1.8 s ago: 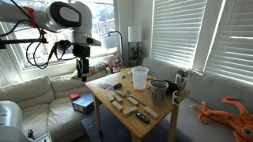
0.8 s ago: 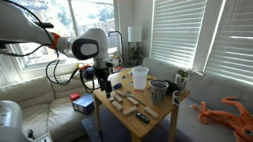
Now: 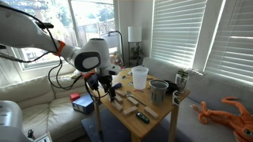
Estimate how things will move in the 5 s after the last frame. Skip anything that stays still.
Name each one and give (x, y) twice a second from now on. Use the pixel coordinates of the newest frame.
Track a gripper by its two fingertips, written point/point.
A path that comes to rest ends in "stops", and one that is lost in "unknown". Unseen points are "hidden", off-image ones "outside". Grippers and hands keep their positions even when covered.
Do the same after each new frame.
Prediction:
wooden block: (111, 97) (111, 97) (109, 96) (107, 93) (105, 91) stops
gripper: (113, 100)/(107, 93) (113, 101)/(107, 94) (113, 101)/(108, 94) (111, 96)/(105, 91) (107, 93)/(100, 88) (106, 93)/(99, 88) (112, 91)/(105, 86) (118, 98)/(111, 92) (120, 102)/(112, 95) stops

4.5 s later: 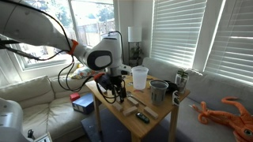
wooden block: (118, 99) (118, 99) (117, 95) (116, 91) (114, 90) (112, 88) (110, 88) stops
gripper: (122, 102)/(114, 95) (122, 102)/(114, 95) (121, 102)/(115, 96) (119, 94)/(112, 89) (119, 92)/(112, 87) (115, 91)/(108, 87) (113, 90)/(107, 86) (112, 90)/(106, 86) (111, 91)/(105, 86) (112, 90)/(105, 85) (115, 88)/(107, 83)

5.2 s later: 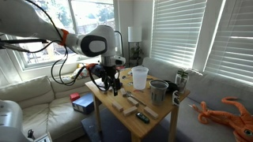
gripper: (116, 95)/(108, 89) (117, 108)/(107, 101) (119, 108)/(109, 101) (123, 109)/(113, 103) (123, 109)/(113, 102) (122, 110)/(112, 102) (119, 111)/(111, 101) (117, 111)/(111, 102) (117, 111)/(111, 101) (117, 112)/(112, 102) (119, 111)/(114, 103)

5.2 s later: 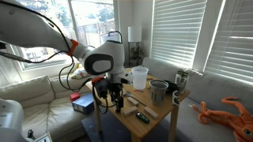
wooden block: (117, 106) (117, 96) (107, 85) (102, 83) (101, 84) (100, 84) (102, 84) (103, 85) stops
gripper: (119, 111)/(114, 102) (120, 100)/(112, 94) (112, 87)/(102, 85) (108, 85)/(97, 85) (107, 85)/(96, 86) (106, 84)/(95, 87) (108, 81)/(99, 85) (108, 82)/(99, 87) stops

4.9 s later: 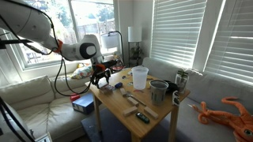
gripper: (108, 83)/(99, 88) (108, 83)/(98, 88) (112, 81)/(101, 86) (114, 85)/(100, 89) (113, 90)/(97, 93) (121, 92)/(105, 96) (128, 100)/(112, 106) (133, 106)/(117, 112) (135, 105)/(120, 112) (138, 105)/(124, 112) (139, 105)/(125, 111)

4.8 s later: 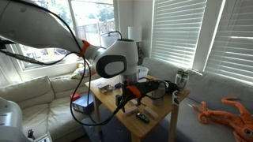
wooden block: (131, 110) (130, 112) (130, 112) (129, 113) (129, 113) (129, 113) (129, 113) (129, 113) (125, 109) (120, 103) (115, 97)
gripper: (139, 105)/(125, 111) (138, 106)/(124, 112) (138, 108)/(123, 114) (137, 109)/(122, 114) (137, 109)/(122, 114) (137, 109)/(122, 114) (136, 109)/(121, 114) (136, 109)/(121, 114) (135, 110)/(121, 115) (133, 109)/(120, 114) (121, 96)/(109, 99)

